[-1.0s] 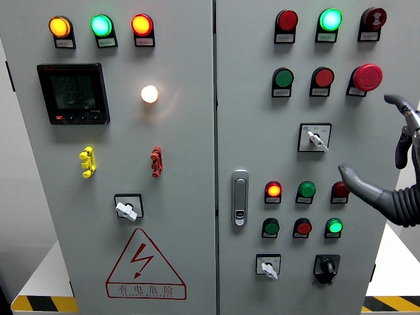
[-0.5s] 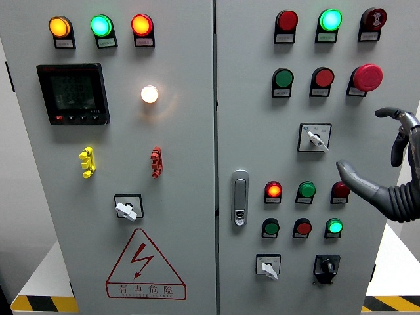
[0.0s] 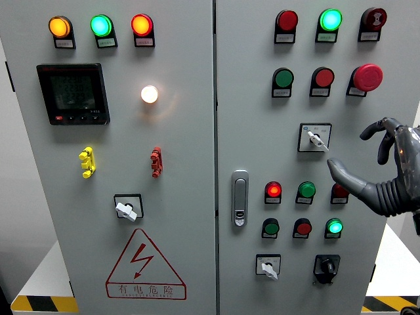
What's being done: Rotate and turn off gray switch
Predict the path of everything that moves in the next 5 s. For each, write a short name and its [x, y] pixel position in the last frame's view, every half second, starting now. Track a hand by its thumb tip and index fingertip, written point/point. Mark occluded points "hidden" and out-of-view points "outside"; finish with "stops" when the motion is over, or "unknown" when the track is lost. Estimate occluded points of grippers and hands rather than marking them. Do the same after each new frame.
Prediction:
gray robot hand: [330, 161]/[362, 137] [313, 158]/[344, 142] [304, 157]/[335, 144] [303, 156]/[333, 144] [300, 156]/[330, 145] [299, 157]/[329, 146] [299, 155]/[328, 146] [304, 149]/[327, 147] [309, 144]/[327, 147] [309, 141]/[326, 147] [308, 140]/[324, 147]

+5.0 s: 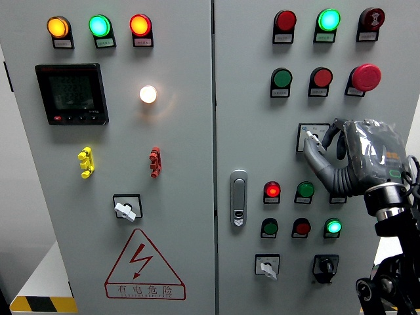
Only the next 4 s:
gray robot hand: [308, 140]/[324, 147] [306, 140]/[324, 147] [308, 138]/[324, 148] [310, 137]/[324, 149] [315, 136]/[326, 148] [331, 137]/[335, 140] [349, 149]/[358, 132] [344, 171]/[375, 117] [345, 189]/[392, 109]

